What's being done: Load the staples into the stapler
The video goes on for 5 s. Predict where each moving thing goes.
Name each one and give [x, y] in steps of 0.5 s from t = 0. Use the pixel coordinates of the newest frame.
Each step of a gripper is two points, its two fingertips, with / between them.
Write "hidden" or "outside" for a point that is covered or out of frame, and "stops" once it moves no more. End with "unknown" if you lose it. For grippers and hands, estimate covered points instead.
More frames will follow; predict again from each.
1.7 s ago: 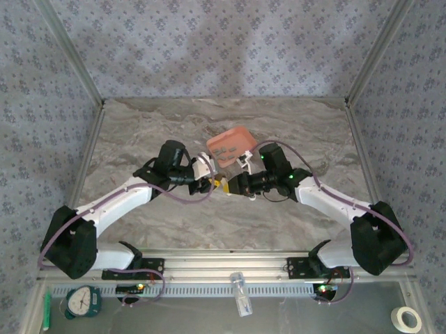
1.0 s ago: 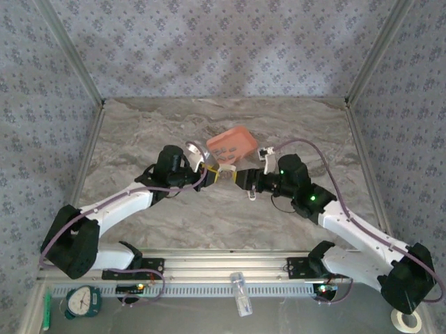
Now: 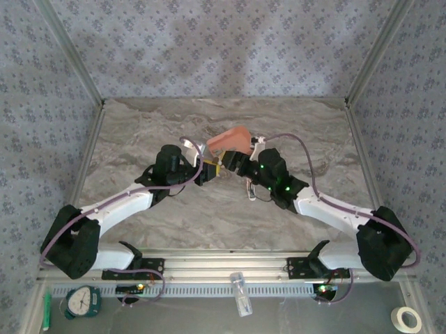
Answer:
pink plastic tray: [231, 146] [231, 146] [231, 146] [231, 146] [231, 146] [231, 146] [233, 146] [231, 148] [217, 157] [201, 169] [195, 174]
beige mini stapler: [222, 164] [223, 164] [249, 168] [268, 177] [275, 180] stops
gray staple strip: [232, 149] [232, 149] [232, 149] [232, 149] [232, 149] [232, 149] [232, 149] [231, 150] [217, 159] [201, 172] [195, 177]
gray staple strip: [224, 149] [224, 149] [224, 149] [224, 149] [224, 149] [224, 149] [224, 149] [222, 150] [208, 159] [193, 172] [187, 177]
robot's left gripper: [216, 165]/[219, 167] [216, 165]/[219, 167] [211, 163]/[223, 169] [209, 165]/[222, 169] [208, 161]/[222, 163] [204, 160]/[219, 157] [205, 158]/[219, 154] [202, 158]/[213, 155] [186, 167]/[196, 164] [167, 192]/[178, 188] [177, 166]/[188, 165]
robot's right gripper: [223, 154]/[232, 157] [226, 154]/[229, 155] [252, 156]/[256, 157] [267, 168]/[272, 169] [273, 170]/[278, 170] [275, 173]/[279, 172] [270, 166]/[284, 166] [273, 166]/[286, 166] [266, 164]/[279, 164] [251, 162]/[264, 160] [243, 158]/[255, 156]

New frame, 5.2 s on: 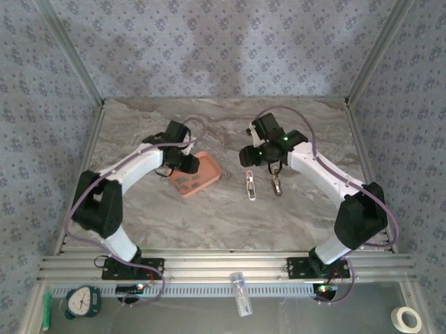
gray staple strip: [195, 177] hidden hidden hidden hidden hidden hidden hidden hidden [230, 201] [230, 201]
robot's left gripper: [185, 166]/[195, 168] [192, 171]/[200, 176] [192, 173]/[199, 177] [193, 175]/[198, 178] [194, 175]/[196, 176] [197, 166]/[199, 167] [215, 195]/[216, 195] [226, 201]/[228, 202] [227, 197]/[235, 198] [203, 168]/[218, 170] [173, 170]/[190, 170]
robot's right gripper: [244, 160]/[257, 157] [247, 164]/[260, 162] [247, 163]/[259, 161] [247, 163]/[259, 161] [247, 162]/[260, 161] [248, 165]/[260, 164] [252, 174]/[264, 174] [258, 179]/[270, 181] [259, 182]/[271, 184] [239, 188]/[251, 189] [227, 193]/[237, 194]

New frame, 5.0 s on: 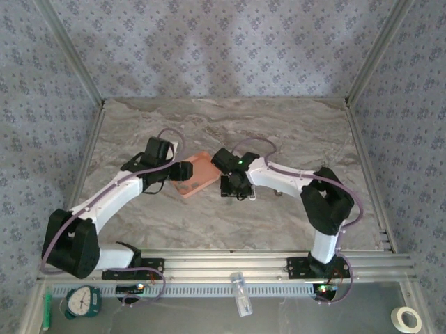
robot's left gripper: [173, 169]/[190, 170] [173, 169]/[189, 169] [174, 168]/[190, 169] [174, 168]/[190, 169] [174, 168]/[190, 168] [189, 169]/[203, 172] [199, 167]/[214, 171] stops
robot's right gripper: [227, 194]/[237, 194] [227, 198]/[236, 198] [228, 197]/[234, 197] [227, 198]/[233, 198] [228, 198]/[233, 198] [234, 182]/[238, 182] [253, 188]/[256, 187] [249, 183]/[253, 182] [248, 184]/[252, 184] [249, 187]/[253, 186] [249, 188]/[252, 188]

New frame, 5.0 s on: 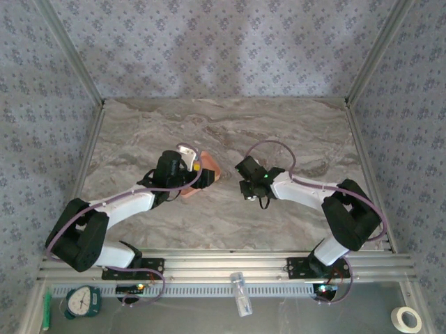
robot's left gripper: [200, 168]/[214, 172] [200, 168]/[214, 172] [200, 168]/[215, 173] [200, 168]/[214, 172] [200, 168]/[214, 172] [200, 168]/[214, 172] [200, 168]/[214, 172] [200, 168]/[215, 173] [194, 165]/[210, 168] [183, 166]/[199, 164] [185, 169]/[197, 167]
robot's right gripper: [249, 188]/[252, 188] [249, 188]/[252, 187] [250, 189]/[253, 188] [250, 189]/[254, 188] [250, 187]/[253, 187] [250, 189]/[253, 188] [250, 190]/[254, 189] [250, 187]/[257, 186] [245, 178]/[252, 176] [240, 174]/[248, 173] [241, 176]/[249, 175]

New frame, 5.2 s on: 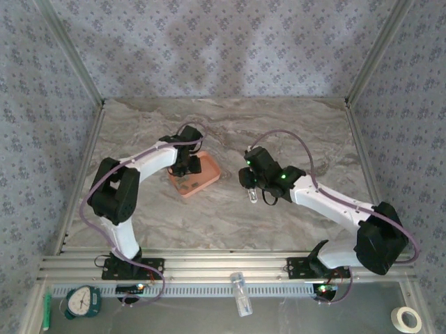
gray staple strip: [187, 177] [187, 177] hidden hidden hidden hidden hidden hidden hidden hidden [228, 202]
robot's left gripper: [183, 172]/[195, 170] [183, 176]/[194, 175] [185, 176]/[194, 175] [189, 175]/[194, 174] [192, 174]/[193, 174] [202, 168]/[204, 168] [227, 190]/[228, 190] [227, 199]/[230, 200] [223, 191]/[232, 192] [187, 172]/[202, 171] [177, 174]/[192, 171]
robot's right gripper: [243, 175]/[251, 174] [245, 176]/[253, 175] [246, 176]/[254, 175] [247, 176]/[255, 175] [247, 175]/[255, 174] [251, 176]/[259, 175] [262, 181]/[269, 182] [263, 184]/[271, 185] [260, 188]/[268, 189] [236, 191]/[245, 192] [226, 196]/[235, 196]

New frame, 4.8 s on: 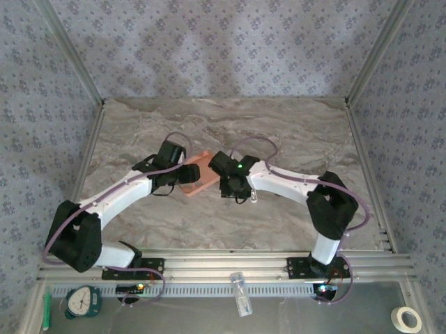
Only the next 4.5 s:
robot's left gripper: [180, 175]/[196, 173] [176, 174]/[191, 171] [176, 173]/[191, 169] [177, 173]/[191, 170] [177, 173]/[191, 170] [177, 173]/[191, 170] [177, 173]/[191, 170] [201, 170]/[215, 171] [220, 171]/[234, 174] [222, 169]/[237, 172]
robot's right gripper: [228, 193]/[237, 193] [225, 198]/[233, 198] [226, 198]/[233, 198] [225, 198]/[231, 198] [227, 200]/[232, 200] [227, 200]/[232, 200] [228, 198]/[232, 197] [250, 186]/[254, 186] [282, 185]/[286, 184] [279, 185]/[282, 185]

